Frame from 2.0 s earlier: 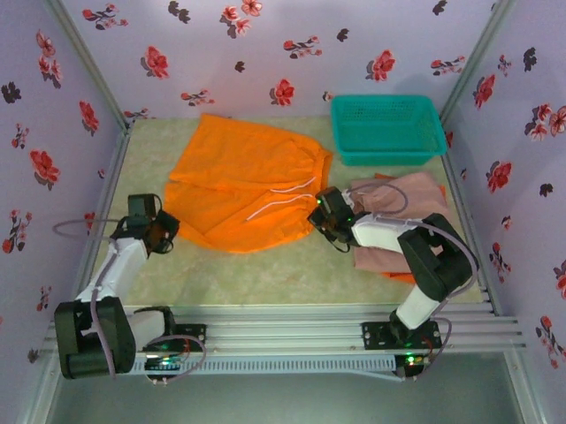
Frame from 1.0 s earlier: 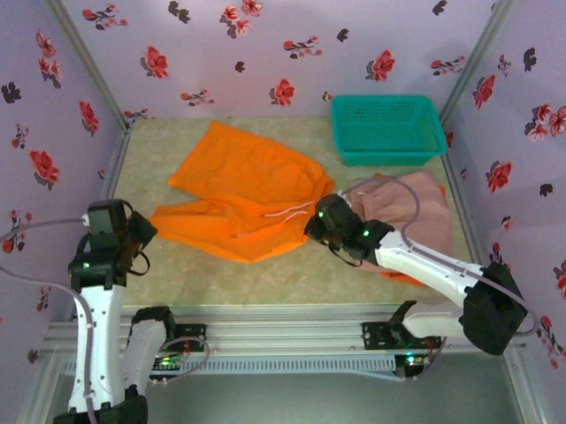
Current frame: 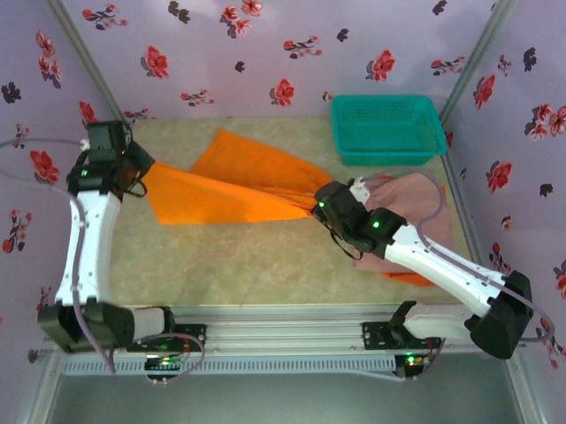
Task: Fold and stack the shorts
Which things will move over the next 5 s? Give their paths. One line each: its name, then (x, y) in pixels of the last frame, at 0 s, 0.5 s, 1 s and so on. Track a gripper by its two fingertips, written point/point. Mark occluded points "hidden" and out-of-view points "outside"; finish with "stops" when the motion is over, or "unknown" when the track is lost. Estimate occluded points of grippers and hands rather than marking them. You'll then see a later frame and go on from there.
orange drawstring shorts: (230, 184) (235, 187) (244, 182) (252, 181) (253, 181) (247, 194) (238, 209) (235, 216) stops
robot's left gripper: (138, 163)/(138, 163) (178, 133)/(178, 133) (195, 117)/(195, 117) (196, 119)/(217, 101) (197, 140)/(217, 122) (205, 189)/(223, 170) (188, 219)/(207, 199) (164, 220)/(186, 199) (184, 215)/(205, 199) stops
robot's right gripper: (323, 205)/(325, 206) (327, 209)/(328, 210) (329, 192)/(331, 198) (336, 166)/(343, 195) (300, 146)/(315, 172) (304, 170)/(323, 191) (288, 182)/(310, 200) (283, 190)/(313, 196) (311, 213)/(337, 218) (305, 218)/(322, 221) (315, 214)/(316, 214)

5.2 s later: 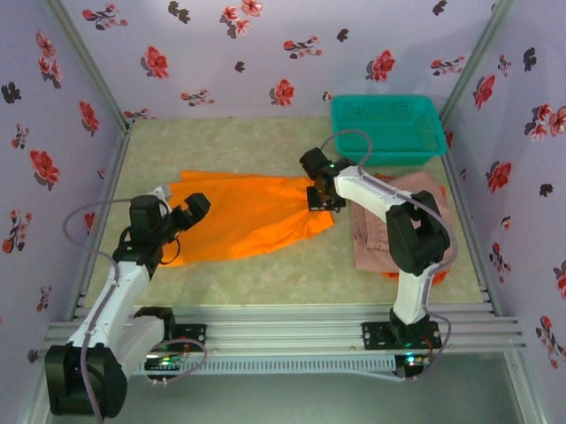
orange drawstring shorts: (239, 215) (256, 213) (274, 211) (274, 213) (263, 215) (260, 213) (260, 212) (259, 213) (254, 216) (253, 216) (267, 215)
robot's left gripper: (185, 215)/(205, 199) (191, 228)/(211, 213) (201, 226)/(221, 214) (204, 230)/(224, 218) (205, 235)/(224, 222) (192, 224)/(209, 211) (221, 200)/(232, 184) (247, 218)/(259, 203) (243, 220)/(257, 209) stops
robot's right gripper: (323, 206)/(324, 206) (346, 181)/(348, 181) (355, 160)/(357, 159) (306, 161)/(307, 161) (265, 182)/(266, 181) (211, 198)/(231, 194) (256, 165)/(282, 173) (293, 191)/(318, 202) (284, 190)/(310, 193) (277, 204)/(298, 208) (267, 204)/(278, 207)

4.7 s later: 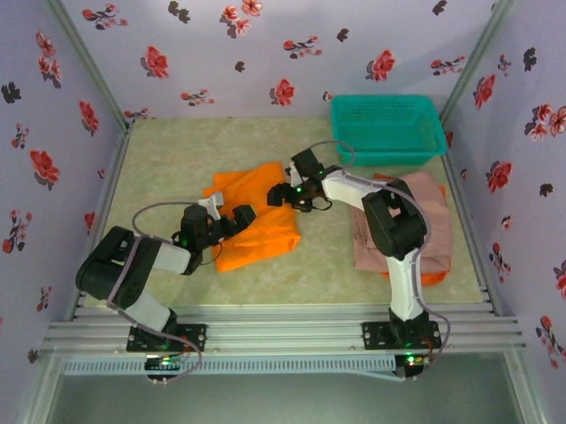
orange drawstring shorts: (253, 216) (277, 215) (301, 214) (326, 213) (360, 208) (377, 200) (393, 208) (399, 215) (402, 218) (403, 221) (401, 223)
robot's left gripper: (241, 220)/(255, 210) (239, 221)/(253, 210) (225, 215)/(244, 206) (222, 218)/(241, 208) (223, 218)/(241, 208) (223, 217)/(242, 207) (223, 216)/(242, 207) (223, 217)/(241, 208) stops
robot's right gripper: (270, 204)/(289, 209) (272, 205)/(274, 206) (298, 204)/(299, 204) (339, 190)/(340, 190) (365, 186)/(367, 186) (385, 177)/(387, 177) (415, 187)/(417, 187) (433, 196)/(435, 196) (440, 205)/(449, 204) (407, 169)/(438, 184) (355, 172)/(375, 192)

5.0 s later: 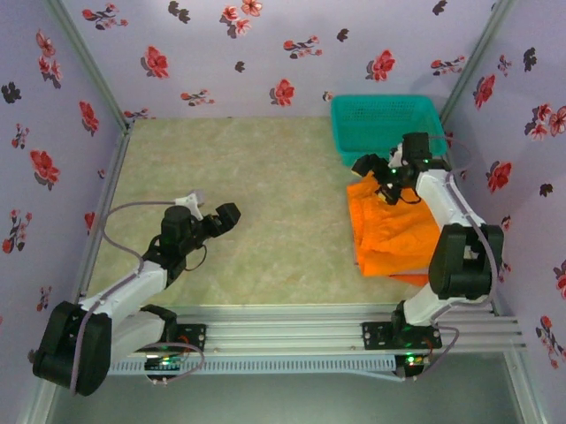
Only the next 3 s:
robot's left gripper: (218, 216)/(237, 207) (214, 218)/(235, 209) (160, 196)/(193, 188) (144, 211)/(176, 203) (147, 206)/(179, 201) (148, 198)/(179, 193) (148, 199)/(179, 193)
robot's right gripper: (355, 172)/(375, 192) (363, 177)/(379, 198) (373, 162)/(399, 173) (384, 202)/(414, 210) (382, 190)/(411, 196) stops

